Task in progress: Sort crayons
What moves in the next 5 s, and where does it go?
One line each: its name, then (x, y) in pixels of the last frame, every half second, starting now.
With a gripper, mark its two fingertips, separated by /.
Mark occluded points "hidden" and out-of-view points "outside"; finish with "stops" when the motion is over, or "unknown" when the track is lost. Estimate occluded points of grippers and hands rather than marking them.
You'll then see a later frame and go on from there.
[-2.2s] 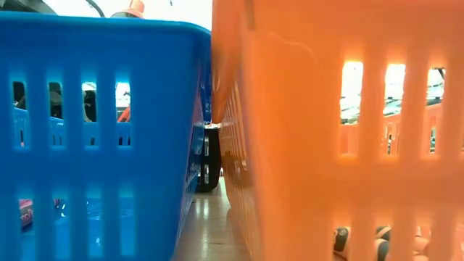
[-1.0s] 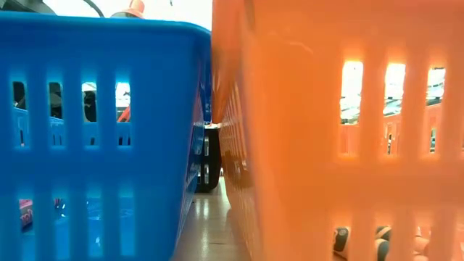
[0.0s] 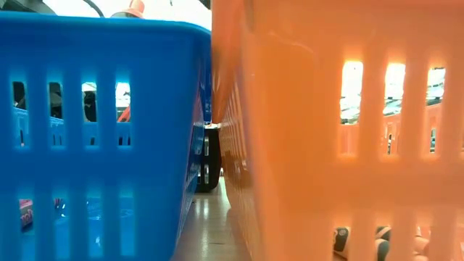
pink crayon: hidden hidden hidden hidden hidden hidden hidden hidden (120, 163) (118, 203) (118, 205)
right gripper: outside outside outside outside outside outside outside (141, 76)/(158, 81) (130, 64)/(171, 76) (123, 51)/(178, 65) outside

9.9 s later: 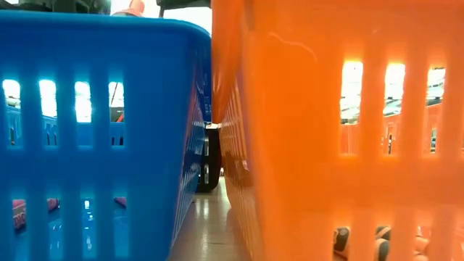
right gripper: outside outside outside (87, 52)/(107, 56) (108, 58)/(135, 66) (116, 59)/(168, 73) (160, 62)/(203, 73) outside outside outside outside

